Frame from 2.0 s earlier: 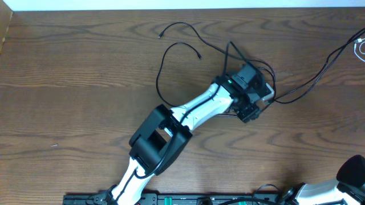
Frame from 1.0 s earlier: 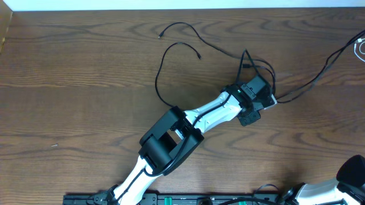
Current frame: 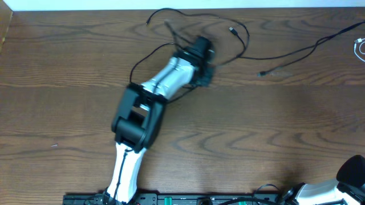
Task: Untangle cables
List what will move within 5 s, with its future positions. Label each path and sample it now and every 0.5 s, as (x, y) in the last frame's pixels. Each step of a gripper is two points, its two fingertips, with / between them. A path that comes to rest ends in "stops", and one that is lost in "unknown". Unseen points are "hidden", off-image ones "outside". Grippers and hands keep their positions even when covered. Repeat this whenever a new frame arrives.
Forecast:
short black cable: (185, 68) (159, 75) (148, 76) (147, 78) (145, 83) stops
long black cable: (254, 37) (254, 43) (245, 60) (245, 60) (245, 60) (245, 60) (245, 60) (245, 60) (261, 55) (299, 40) (347, 61)
black cable with small plug: (313, 49) (313, 65) (309, 73) (306, 73) stops
robot's left gripper: (199, 79)/(200, 79) (166, 85)/(167, 85) (151, 88)/(152, 88) (150, 88)/(151, 88) (146, 70)/(147, 70) stops
robot's right gripper: outside outside outside outside (305, 24)/(331, 22) (250, 54)/(270, 44) (222, 78)/(237, 66) (217, 88)/(230, 76) (220, 85)/(225, 81) (253, 34)/(253, 34) outside

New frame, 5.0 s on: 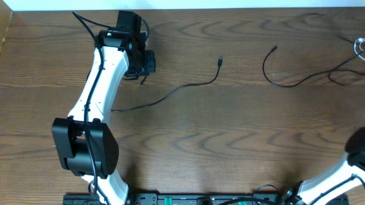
long black cable: (347, 61) (344, 83) (320, 85) stops
robot's left gripper: (146, 70)/(147, 70) (146, 70)/(147, 70) (135, 54)/(137, 54) (106, 59)/(107, 59) (104, 61)/(105, 60) (104, 61)/(105, 61) (104, 61)/(106, 61) (104, 61)/(106, 61) (105, 65)/(107, 64) stops
robot's right gripper: outside outside (317, 11)/(344, 20) (219, 40)/(241, 39) (186, 70)/(200, 71) (178, 79)/(194, 86) (175, 82)/(189, 88) (182, 81)/(192, 85) (181, 83)/(190, 84) (180, 86)/(191, 87) (178, 92)/(194, 77)

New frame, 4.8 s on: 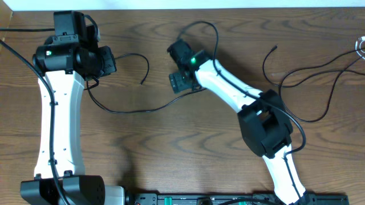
short black cable: (146, 85) (146, 85) (146, 85) (158, 75) (206, 58) (314, 35) (323, 39) (325, 54) stops
robot's left gripper: (106, 66)/(107, 65) (106, 66)/(107, 66) (106, 66)/(107, 66) (106, 66)/(107, 66) (106, 66)/(107, 66) (106, 66)/(108, 66) (108, 67)/(109, 66) (108, 67)/(109, 66) (120, 66)/(121, 66) (134, 62)/(136, 62) (135, 62)/(137, 62)
robot's right gripper: (176, 86)/(196, 79) (180, 106)/(187, 88) (184, 105)/(189, 90) (191, 96)/(191, 96) (255, 31)/(255, 31) outside outside (358, 24)/outside (327, 26)/(356, 29) (324, 35)/(350, 36) (324, 43)/(348, 44)

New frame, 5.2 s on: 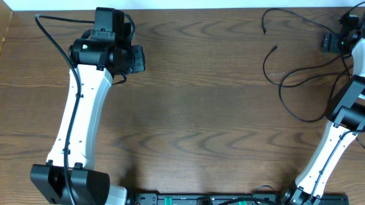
short black cable: (325, 54) (325, 54) (328, 57) (331, 59) hidden (350, 134) (348, 107) (345, 80) (344, 69) stops
robot's left gripper: (135, 62)/(137, 62) (135, 62)/(137, 62) (135, 62)/(137, 62) (135, 61)/(137, 60) (135, 59)/(137, 59) (135, 59)/(137, 58) (132, 60)/(140, 58) (121, 63)/(151, 58) stops
robot's right gripper: (325, 44)/(348, 44) (329, 46)/(339, 47) (334, 49)/(334, 49) outside outside outside (346, 16)/outside (288, 21)/(320, 14) (286, 30)/(324, 16) (301, 48)/(345, 33) (285, 43)/(327, 25)

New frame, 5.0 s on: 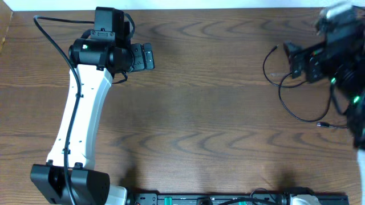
robot's left gripper: (121, 63)/(151, 59) (121, 63)/(151, 59) (121, 63)/(151, 59) (121, 63)/(151, 59) (121, 63)/(151, 59) (119, 65)/(148, 60) (114, 55)/(144, 50) (107, 85)/(137, 83) (102, 110)/(131, 107) (103, 117)/(131, 114) (103, 117)/(131, 114)
robot's right gripper: (285, 43)/(327, 25) (272, 89)/(309, 82) (267, 111)/(301, 106) (264, 117)/(296, 112) stops

